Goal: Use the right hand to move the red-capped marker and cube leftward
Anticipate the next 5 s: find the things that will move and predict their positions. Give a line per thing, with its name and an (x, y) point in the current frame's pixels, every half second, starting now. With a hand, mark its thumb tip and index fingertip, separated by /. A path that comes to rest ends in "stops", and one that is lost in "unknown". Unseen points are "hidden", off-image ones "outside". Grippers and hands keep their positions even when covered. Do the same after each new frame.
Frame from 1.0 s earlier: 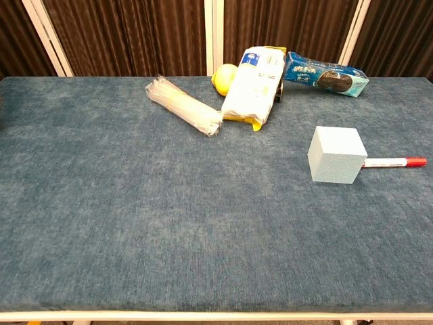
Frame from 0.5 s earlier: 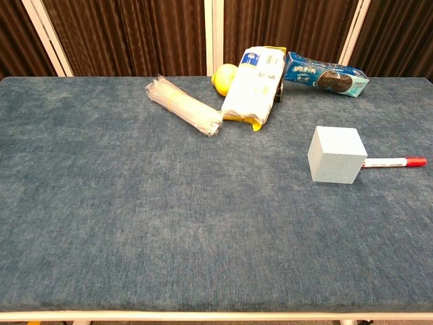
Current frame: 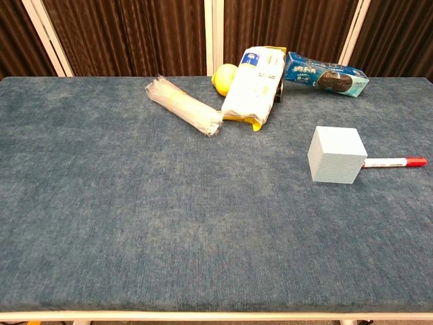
pale blue cube: (337, 154) (337, 154) (337, 154) (337, 154) (319, 155) (278, 159) (243, 164) (188, 169) (149, 171) stops
red-capped white marker: (392, 162) (392, 162) (392, 163) (393, 161) (380, 155) (337, 156) (304, 158) (252, 164) (249, 160) (334, 144) (338, 158)
right hand: outside (424, 160)/(409, 138) (394, 172)/(385, 157) (394, 167)/(389, 157) (384, 160)/(379, 150) (340, 162)/(335, 151) (308, 163)/(301, 153) (257, 168)/(250, 158) (255, 165)/(248, 155) (340, 150)/(332, 139) (361, 162)/(332, 131)

